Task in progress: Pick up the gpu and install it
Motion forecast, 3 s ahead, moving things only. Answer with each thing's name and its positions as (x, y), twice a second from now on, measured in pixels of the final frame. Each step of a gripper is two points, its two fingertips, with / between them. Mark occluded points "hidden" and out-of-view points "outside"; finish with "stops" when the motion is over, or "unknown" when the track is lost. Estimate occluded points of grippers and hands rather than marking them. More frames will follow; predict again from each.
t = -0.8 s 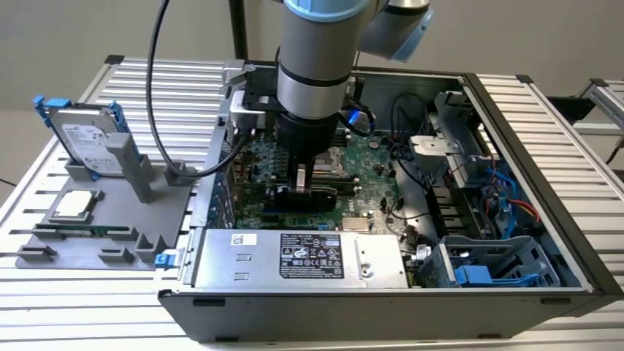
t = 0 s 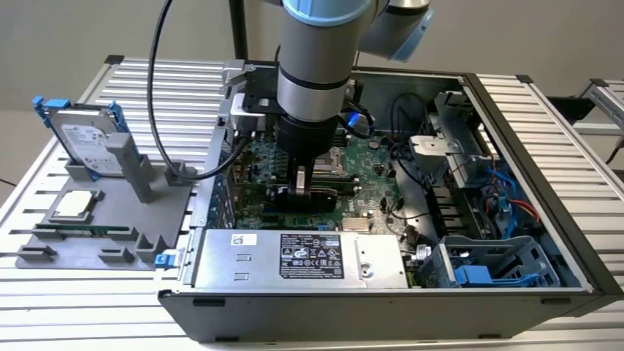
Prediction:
gripper: (295, 201)/(295, 201) (296, 198)/(295, 203) (297, 171)/(296, 215) (298, 163)/(296, 208) (298, 155)/(297, 200) (297, 182)/(297, 182) (297, 182)/(297, 182)

